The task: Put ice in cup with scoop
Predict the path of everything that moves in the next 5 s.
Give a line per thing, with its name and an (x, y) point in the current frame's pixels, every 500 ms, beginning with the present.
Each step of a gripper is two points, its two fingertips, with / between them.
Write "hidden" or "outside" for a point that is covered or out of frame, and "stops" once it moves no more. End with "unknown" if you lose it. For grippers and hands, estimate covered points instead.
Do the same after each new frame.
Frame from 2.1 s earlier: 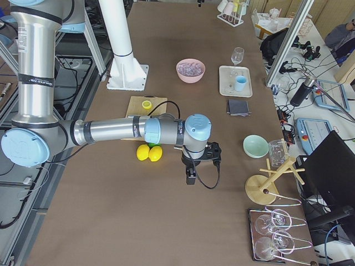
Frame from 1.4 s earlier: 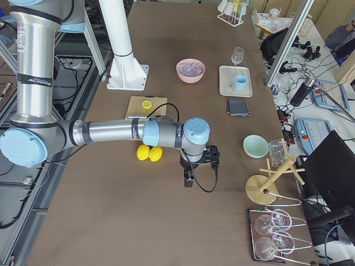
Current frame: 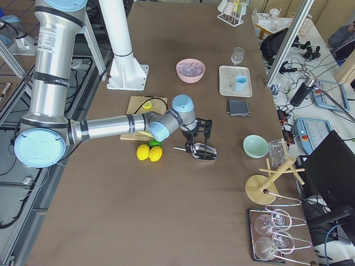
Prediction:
metal scoop: (201, 151) (201, 151) (201, 151) (200, 151) (200, 150) (200, 146) (202, 137) (202, 125) (201, 110) (199, 95) (194, 81)
robot's left gripper: outside/(201, 4) (205, 6)/(200, 10) (204, 16)/(197, 19) (202, 29)/(193, 31) (199, 39)/(189, 39) (197, 48)/(186, 47) (198, 52)/(187, 51) (196, 56)/(185, 55) (193, 59)/(182, 58) (194, 62)/(183, 60) (197, 63)/(185, 62)
robot's right gripper: (196, 137)/(192, 152) (190, 133)/(187, 147) (186, 139)/(183, 153) (184, 142)/(181, 154) (181, 147)/(180, 152) (176, 144)/(175, 147) (179, 140)/(180, 143) (183, 133)/(184, 136) (184, 121)/(186, 123) (190, 100)/(193, 101) (187, 84)/(190, 84)

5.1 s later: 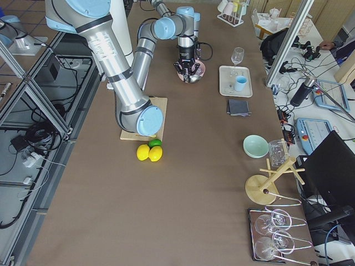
metal scoop: (192, 78) (186, 69) (186, 65) (187, 64) (188, 63) (189, 65) (189, 67) (190, 68) stops
robot's right gripper: (185, 81)/(189, 82) (181, 71)/(184, 71) (180, 64)/(183, 64) (181, 62)/(184, 62) (184, 60)/(188, 61) (187, 64)/(190, 64) (186, 65)/(189, 65) (185, 66)/(189, 66) (184, 69)/(187, 69) (184, 73)/(187, 73) (184, 77)/(187, 77)

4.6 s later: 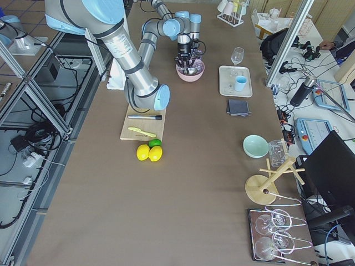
metal scoop: (190, 70) (190, 71) (190, 72) (191, 71) (192, 71) (192, 69) (193, 67) (200, 64) (215, 67) (230, 70) (234, 73)
robot's left gripper: (198, 65)/(186, 64) (198, 65)/(186, 64) (198, 65)/(186, 64) (198, 65)/(186, 64) (198, 65)/(186, 64) (198, 65)/(186, 64) (198, 65)/(186, 64) (198, 65)/(186, 64) (198, 65)/(186, 64) (199, 63)/(188, 63) (200, 58)/(189, 57)
robot's right gripper: (184, 74)/(187, 74) (184, 78)/(187, 79) (183, 84)/(186, 85) (181, 88)/(184, 88) (181, 85)/(184, 86) (181, 83)/(183, 84) (179, 81)/(182, 82) (186, 79)/(189, 80) (201, 80)/(203, 81) (213, 80)/(215, 82) (217, 84)/(219, 86)

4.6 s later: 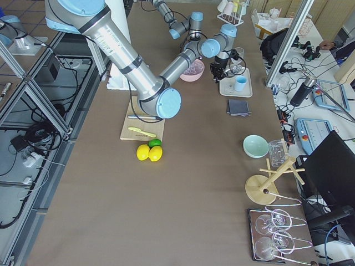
metal scoop: (234, 71) (234, 74) (235, 76) (235, 77) (236, 77) (236, 78) (235, 78) (231, 80) (227, 84) (222, 114) (217, 144)
robot's left gripper: (200, 62)/(188, 62) (200, 56)/(188, 55) (200, 45)/(189, 44) (202, 38)/(191, 38) (203, 34)/(195, 35) (209, 13)/(206, 16) outside outside outside stops
robot's right gripper: (215, 81)/(217, 83) (217, 85)/(219, 87) (220, 84)/(222, 85) (221, 84)/(223, 85) (221, 82)/(224, 84) (222, 81)/(225, 82) (222, 81)/(225, 82) (221, 80)/(224, 81) (212, 86)/(214, 88) (204, 111)/(205, 114) (192, 144)/(192, 148)

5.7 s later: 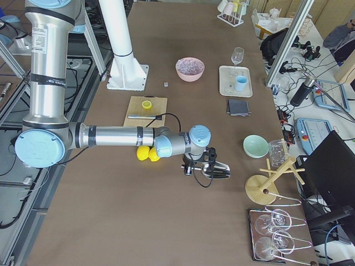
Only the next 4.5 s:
robot's right gripper: (186, 167)/(186, 171) (186, 165)/(185, 169) (185, 163)/(185, 167) (187, 162)/(187, 166) (189, 158)/(188, 168) (193, 163)/(193, 180) (189, 177)/(189, 197) (186, 181)/(185, 201) stops

